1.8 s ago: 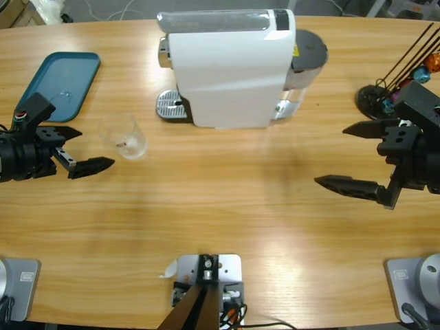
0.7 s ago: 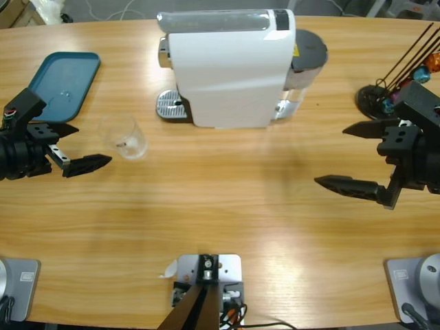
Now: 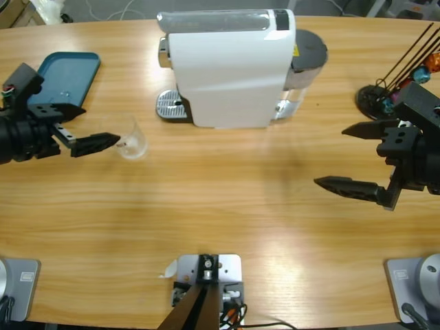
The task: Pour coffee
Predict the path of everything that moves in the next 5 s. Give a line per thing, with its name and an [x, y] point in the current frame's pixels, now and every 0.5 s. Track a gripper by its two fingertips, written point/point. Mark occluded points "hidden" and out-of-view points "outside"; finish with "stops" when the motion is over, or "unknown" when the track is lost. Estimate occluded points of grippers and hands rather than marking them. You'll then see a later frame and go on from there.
robot's left gripper: [71, 111]/[104, 139] [87, 46]/[101, 53] outside [140, 21]/outside [150, 15]/[150, 15] [149, 16]/[149, 16] outside [122, 31]/outside [145, 24]/outside [149, 9]/[149, 9] [149, 10]/[149, 10]

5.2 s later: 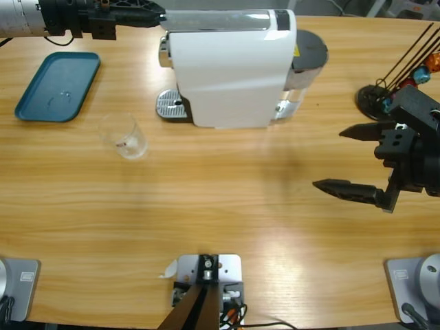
silver coffee machine lever: [214, 21] [214, 20] [227, 3] [244, 5] [262, 7] stops
robot's left gripper: [149, 10]/[149, 10] [149, 8]/[149, 8] outside outside outside outside/[17, 107] [28, 96]/[56, 120] [36, 103]/[65, 126] [36, 102]/[66, 125] [41, 105]/[70, 126] [41, 105]/[70, 126]
robot's right gripper: [332, 183]/[356, 134] [332, 183]/[356, 134] [332, 183]/[356, 134] [332, 183]/[355, 134] [332, 183]/[355, 134] [342, 179]/[367, 127] [340, 164]/[366, 121] [396, 79]/outside [430, 80]/outside [435, 65]/outside [434, 66]/outside

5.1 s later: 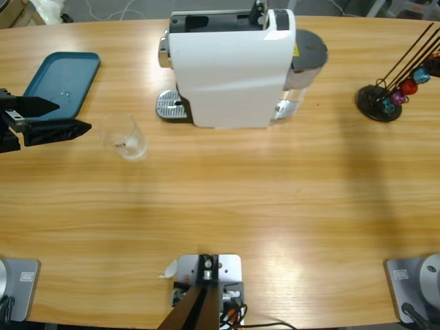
orange coffee capsule: [434, 63] [434, 63] [434, 63] [434, 62] [435, 62] [437, 60] [438, 53] [439, 47] hidden [369, 113] [264, 71]
robot's right gripper: [436, 66]/outside [430, 70]/outside [433, 69]/outside [432, 70]/outside outside outside outside outside outside [400, 113]/[400, 113] [290, 73]/[290, 73]

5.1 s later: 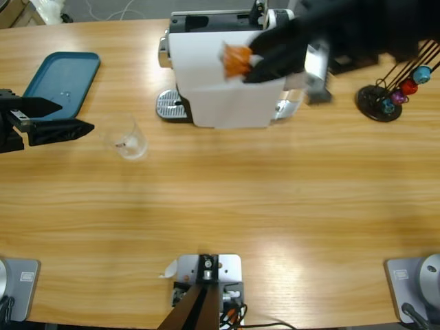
orange coffee capsule: [237, 61] [171, 39] [187, 6] [183, 11] [184, 12] [185, 8] [190, 9] [194, 10] hidden hidden hidden
robot's right gripper: [264, 55]/[264, 55] [197, 33]/[197, 33] [209, 3]/[209, 3] [202, 11]/[202, 11] [203, 10]/[203, 10] [204, 8]/[204, 8] [209, 11]/[209, 11] [210, 21]/[215, 2] [207, 25]/outside [167, 32]/outside [212, 1]/outside

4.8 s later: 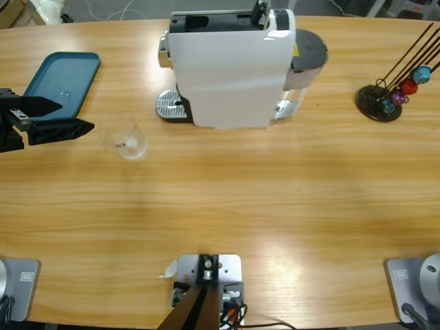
silver coffee machine lever: [267, 7] [267, 7] [267, 7] [267, 7] [267, 7] [267, 7] [264, 7] [258, 6] [248, 6] [228, 7] [220, 11]
robot's left gripper: [43, 104]/[75, 127] [43, 104]/[75, 127] [44, 105]/[75, 128] [44, 105]/[75, 128] [45, 105]/[75, 128] [45, 105]/[75, 128] [47, 106]/[77, 129] [48, 107]/[78, 130] stops

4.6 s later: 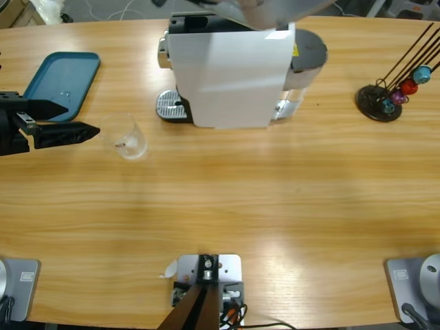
silver coffee machine lever: [223, 7] [220, 12] [216, 17] [213, 21] hidden [213, 21] stops
clear glass cup: [124, 137] [124, 137] [124, 137] [124, 137] [124, 137] [124, 137] [124, 137] [125, 136] [129, 135] [129, 131] [136, 120]
robot's left gripper: [50, 108]/[79, 130] [51, 109]/[80, 131] [54, 111]/[83, 133] [55, 111]/[83, 133] [55, 111]/[83, 133] [59, 114]/[89, 136] [61, 105]/[93, 129] [72, 124]/[106, 145] [103, 132]/[136, 153] [118, 125]/[124, 128] [130, 106]/[131, 106]
robot's right gripper: outside outside [180, 8]/[180, 8] [173, 86]/[173, 86] [160, 74]/[165, 68] [281, 169]/[313, 113] [330, 158]/[368, 116] stops

